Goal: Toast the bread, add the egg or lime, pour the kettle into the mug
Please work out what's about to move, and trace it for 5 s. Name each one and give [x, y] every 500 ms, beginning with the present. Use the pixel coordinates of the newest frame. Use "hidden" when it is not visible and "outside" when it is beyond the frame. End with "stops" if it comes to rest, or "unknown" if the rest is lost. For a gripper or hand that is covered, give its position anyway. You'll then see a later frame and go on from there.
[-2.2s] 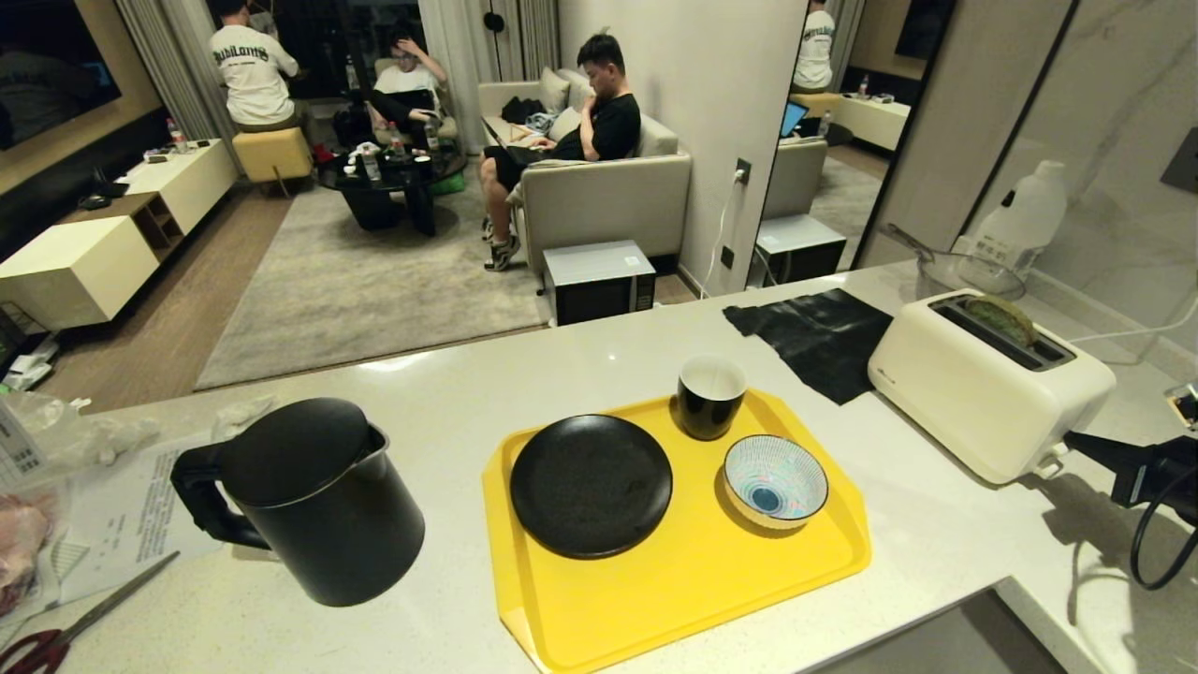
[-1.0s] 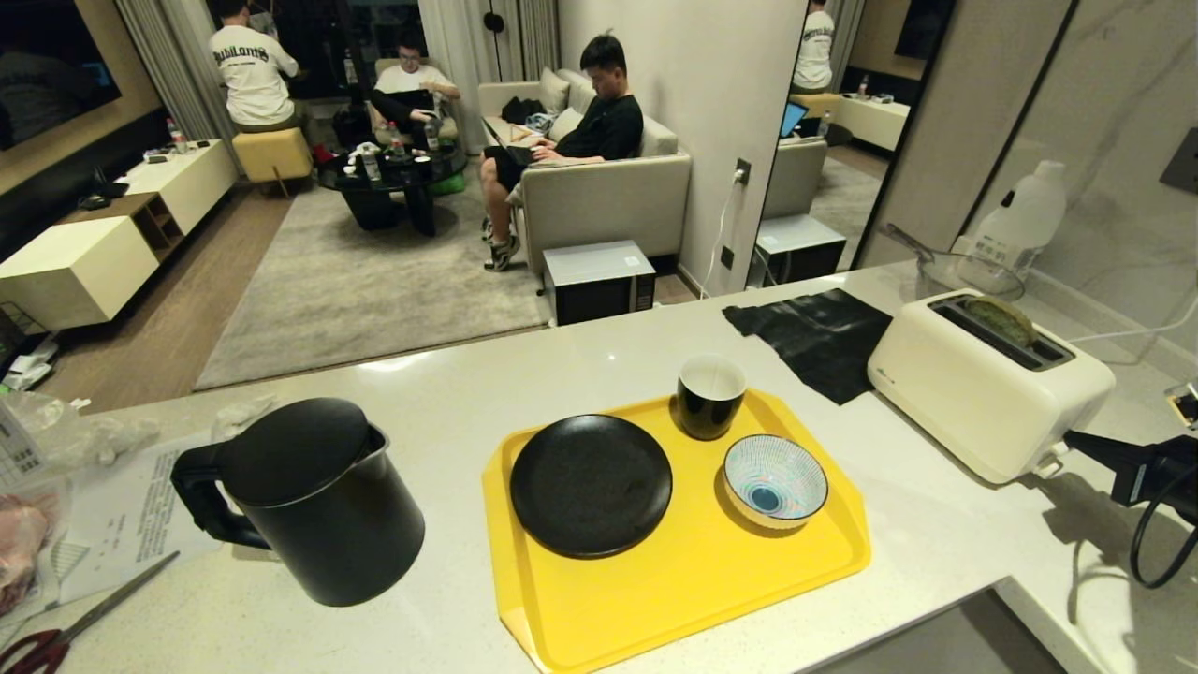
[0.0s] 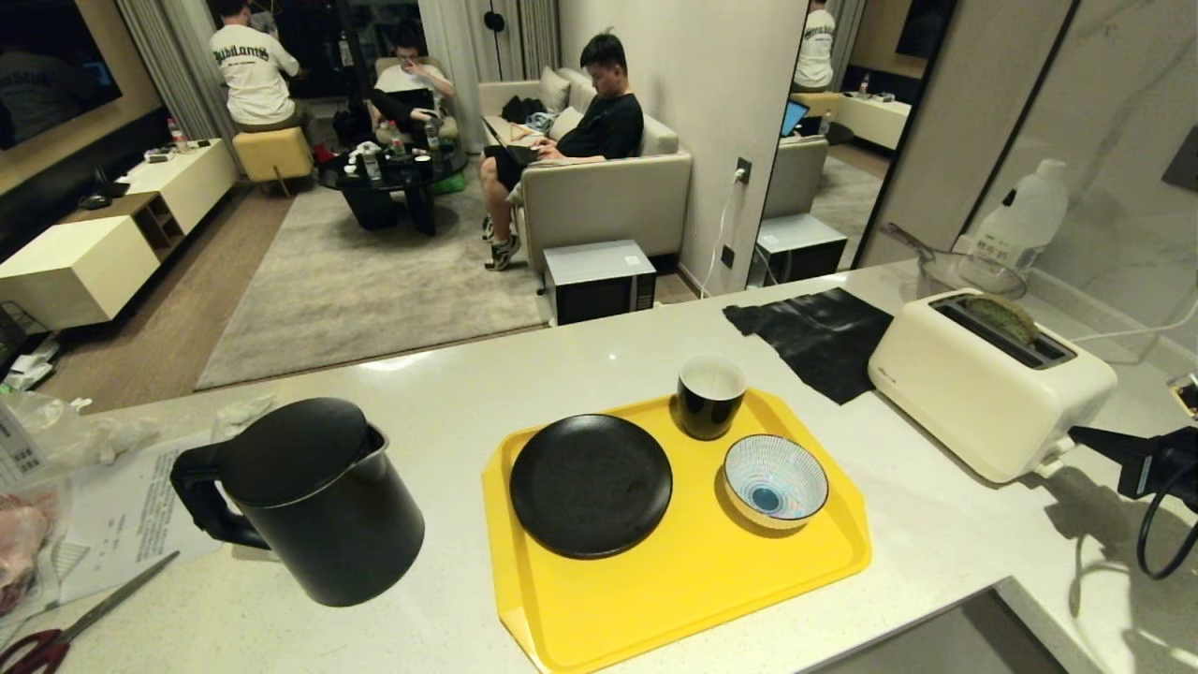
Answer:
green bread slice: [992, 346] [995, 328] [998, 321] stops
white toaster lever: [1061, 446] [1084, 418] [1101, 407] stops
robot's right gripper: [1089, 440] [1109, 410] [1151, 372] outside outside outside [1192, 276] [1139, 271] [1102, 282] [1072, 305] [1052, 309]

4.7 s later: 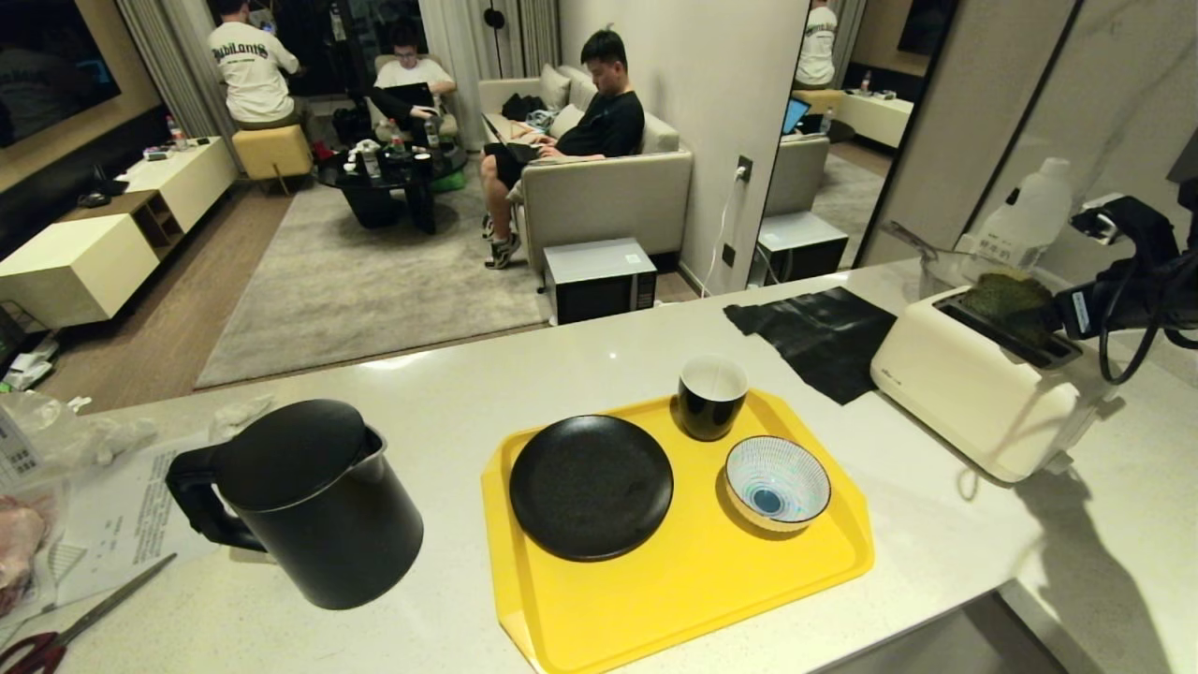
green bread slice: [1000, 320] [1001, 320] [1020, 300] [1047, 269] [1059, 247] [1028, 248] [997, 249] [986, 246] [997, 239] [1009, 232] [1009, 241]
robot's right gripper: [1066, 305] [1051, 308] [1055, 308] [1081, 286] [1149, 218] [1158, 165] [1093, 188] [1024, 254] [1040, 241] [1103, 215] [1112, 230]

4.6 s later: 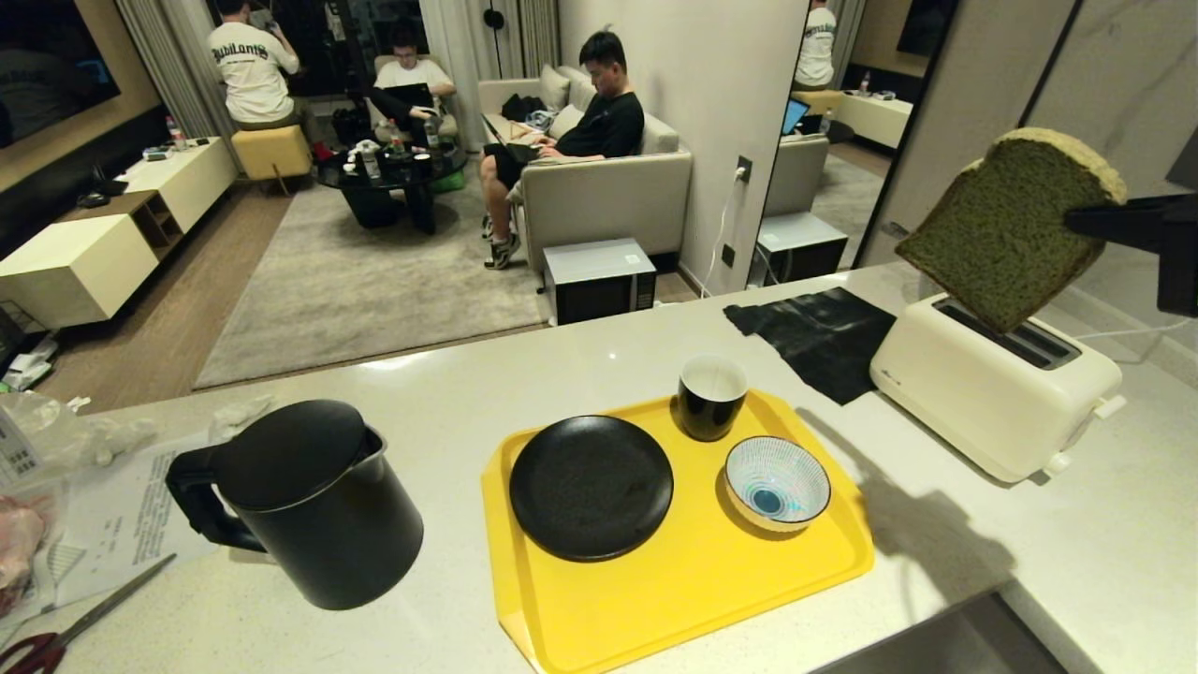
green bread slice: [1011, 230] [1009, 243] [1007, 257] [1007, 257] [1008, 257] [1009, 258] [1010, 263] [1018, 275] [1024, 283] [1014, 302] [953, 374]
white toaster lever: [1106, 406] [1106, 406] [1106, 406] [1106, 406] [1098, 398] [1072, 373] [1071, 373] [1070, 373] [1128, 407] hidden hidden
robot's right gripper: [1109, 219] [1109, 238] [1104, 247] [1102, 249] [1103, 247] [1108, 244] [1105, 250] [1114, 270] [1122, 270] [1115, 281] [1056, 354]

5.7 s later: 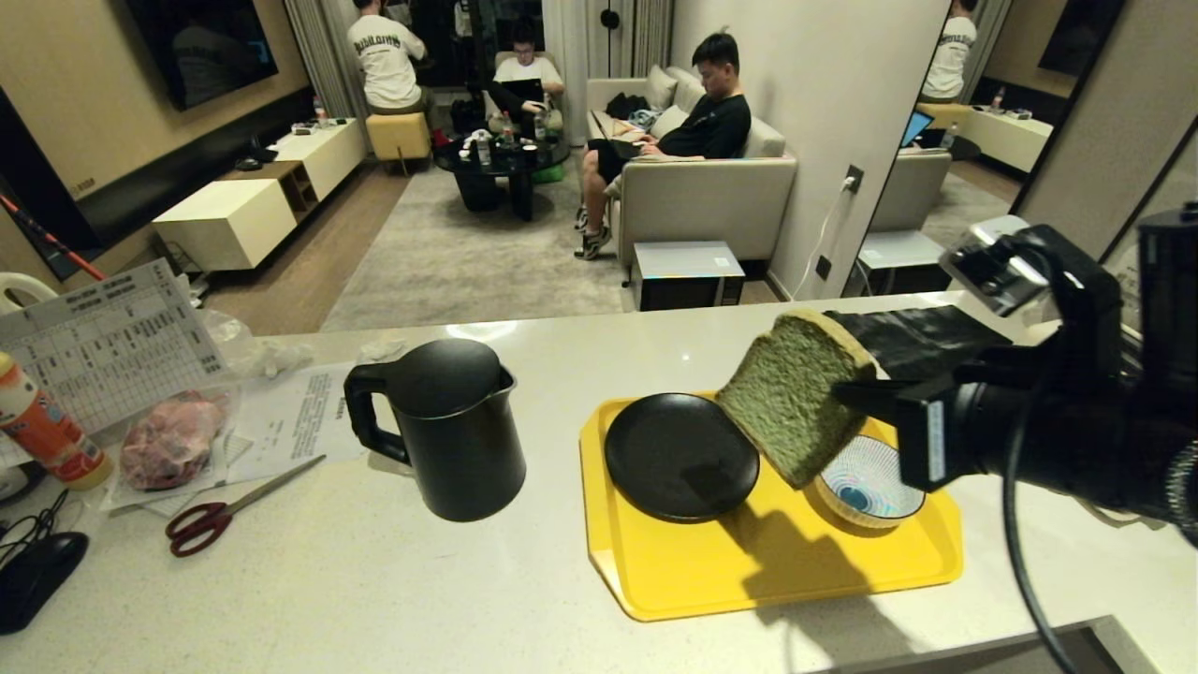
green bread slice: [796, 399] [762, 418] [700, 483] [678, 482] [656, 480] [641, 474] [656, 447] [681, 429] [699, 424] [707, 428] [711, 443]
robot's right gripper: [873, 389] [800, 407] [744, 475] [712, 502] [683, 481] [662, 458] [668, 429] [707, 404] [731, 396] [736, 398] [738, 411]

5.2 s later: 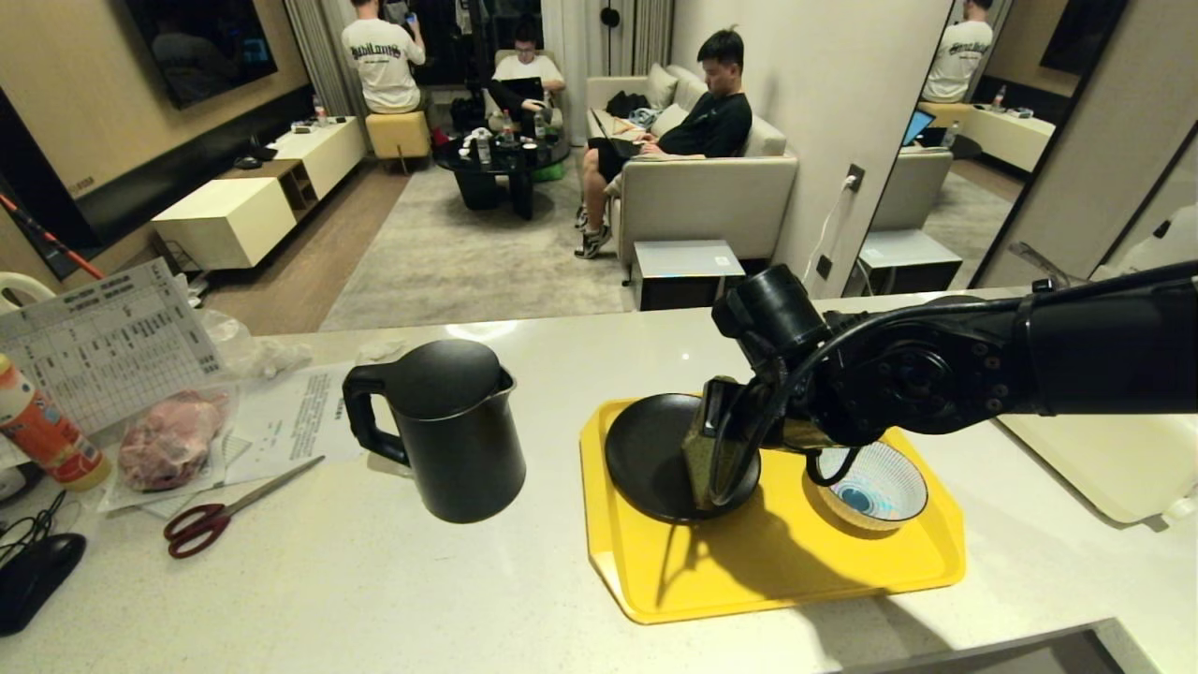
green bread slice: [713, 449] [708, 462] [690, 470] [679, 480] [676, 486] [677, 489] stops
robot's right gripper: [742, 421] [745, 436] [724, 445] [708, 452] [698, 452] [690, 455] [691, 455] [692, 454] [694, 454] [699, 452] [712, 456]

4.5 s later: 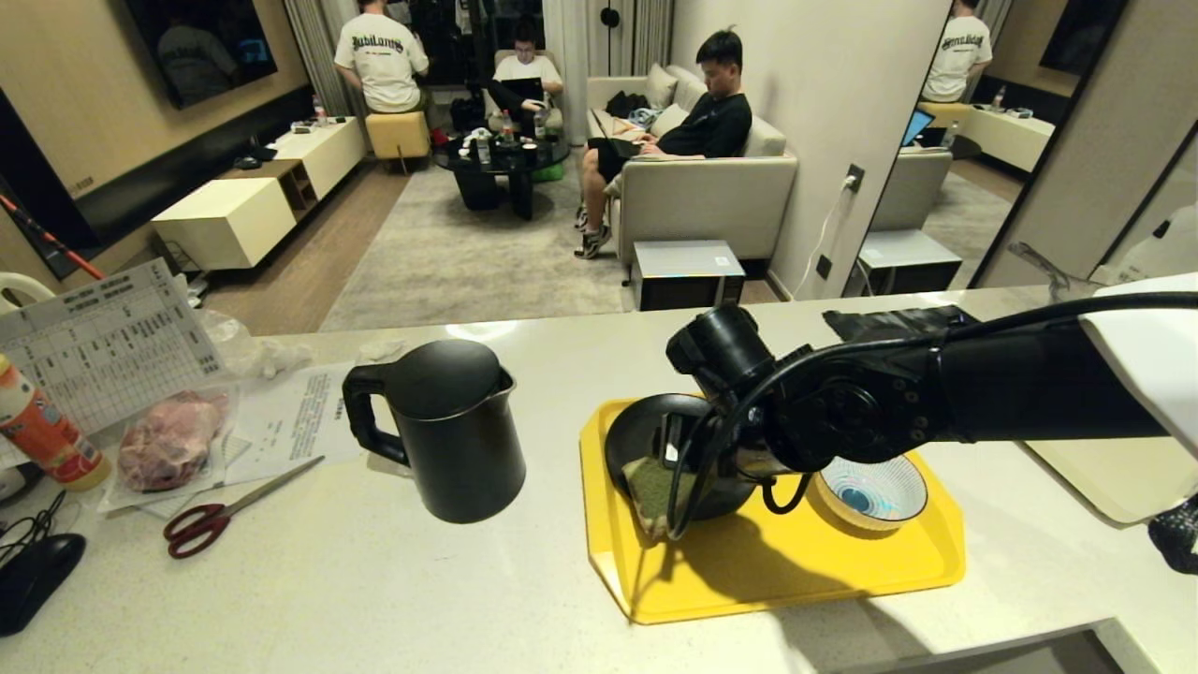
robot's right gripper: [700, 453] [712, 456] [719, 457] [724, 439] [774, 387] [1014, 219] outside outside outside outside outside

